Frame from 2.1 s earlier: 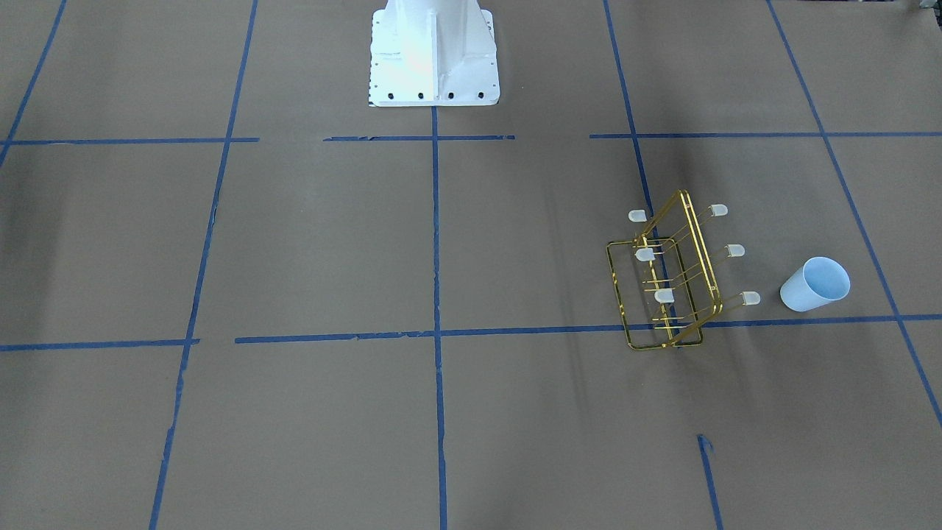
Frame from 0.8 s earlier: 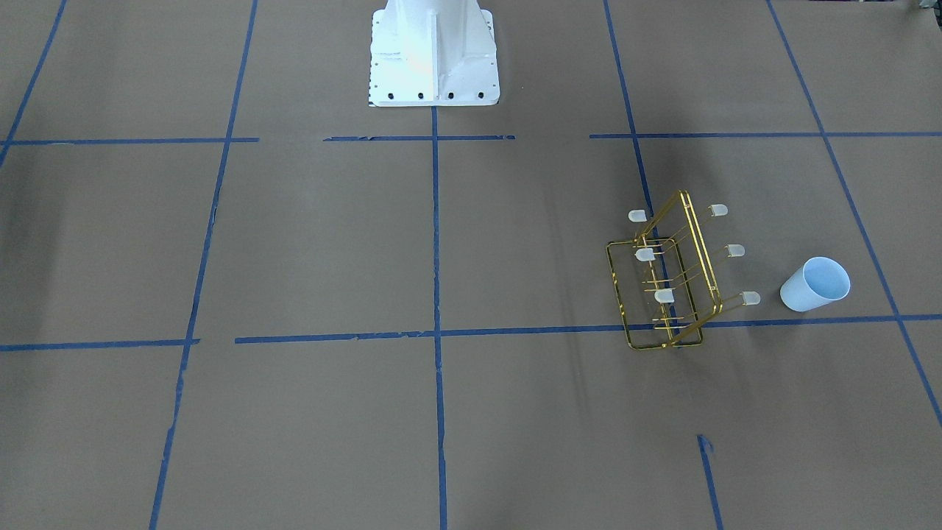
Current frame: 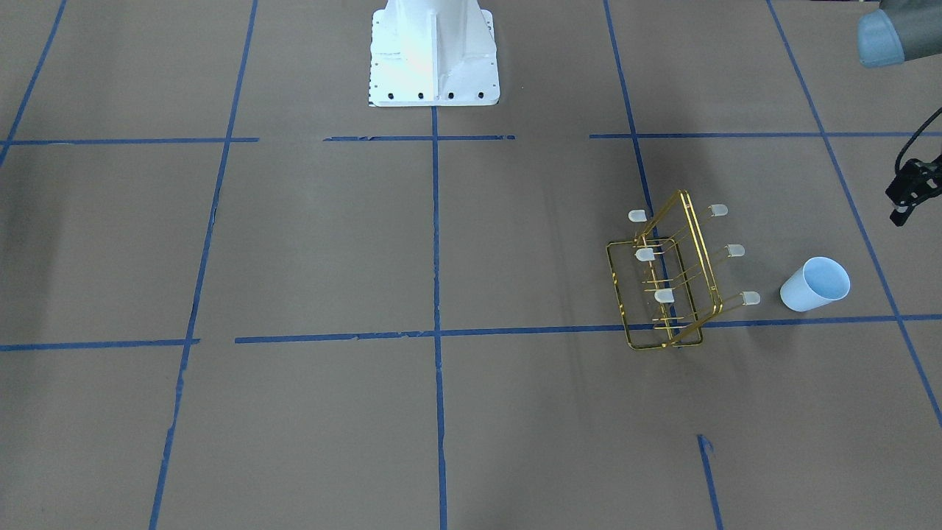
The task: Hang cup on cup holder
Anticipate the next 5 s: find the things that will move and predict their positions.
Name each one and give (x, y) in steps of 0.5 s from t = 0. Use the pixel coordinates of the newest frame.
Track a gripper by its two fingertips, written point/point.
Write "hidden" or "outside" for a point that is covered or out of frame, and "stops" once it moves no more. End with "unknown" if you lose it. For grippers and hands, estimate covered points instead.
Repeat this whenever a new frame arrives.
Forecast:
light blue cup: (815, 284) (815, 284) (815, 284) (815, 284) (815, 284) (815, 284) (815, 284) (815, 284) (815, 284) (818, 284) (836, 279)
robot's left gripper: outside/(898, 224) (888, 223)/(834, 229) (830, 229)/(784, 240) (828, 237)/(786, 252) (838, 246)/(799, 263) (841, 260)/(802, 279) (836, 273)/(796, 292) (831, 282)/(791, 301) (836, 285)/(797, 305) (834, 288)/(796, 308) (840, 293)/(812, 308)

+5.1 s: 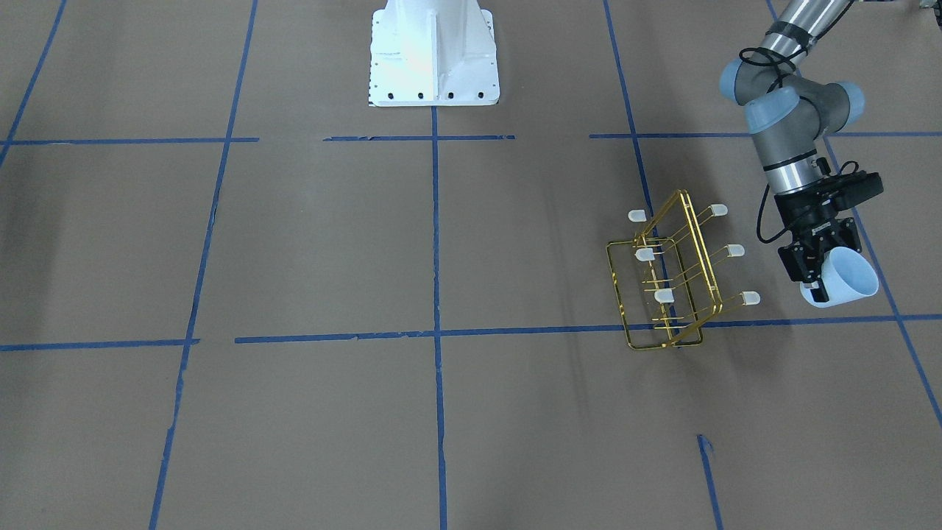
light blue cup: (840, 278) (856, 235) (872, 192) (876, 167) (868, 160) (842, 167) (814, 184) (787, 192) (766, 198) (752, 202) (737, 207)
robot's left gripper: (852, 287)/(824, 302) (901, 240)/(873, 246) (880, 215)/(877, 204) (853, 187)/(893, 167) (837, 176)/(898, 165) (811, 180)/(873, 179) (791, 194)/(845, 197) (771, 197)/(819, 201) (737, 214)/(784, 217) (721, 217)/(766, 220) (716, 217)/(759, 221)

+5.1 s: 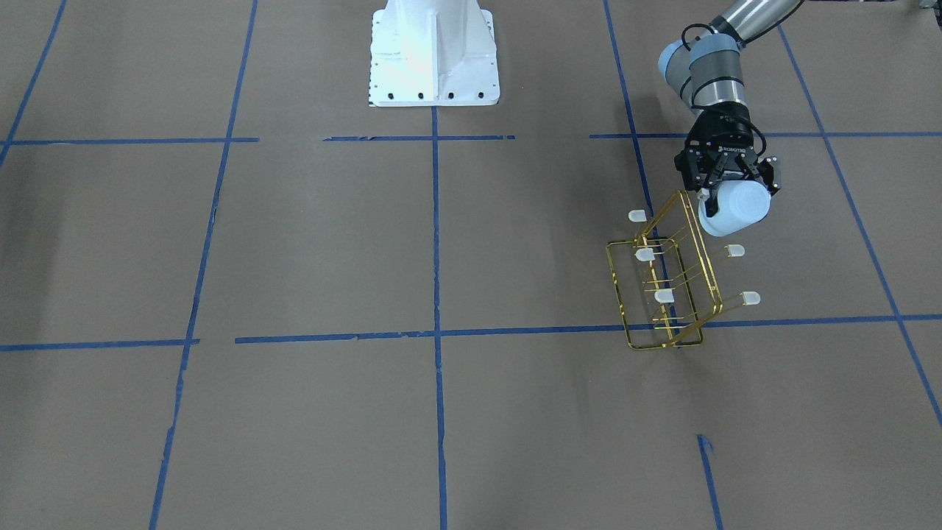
light blue cup: (733, 208) (723, 213) (714, 218) (704, 224) stops
robot's left gripper: (715, 216)/(758, 220) (711, 213)/(762, 217) (709, 203)/(769, 209) (716, 175)/(785, 179) (740, 174)/(813, 166) (797, 197)/(860, 179) (897, 219)/(930, 204) outside outside outside outside

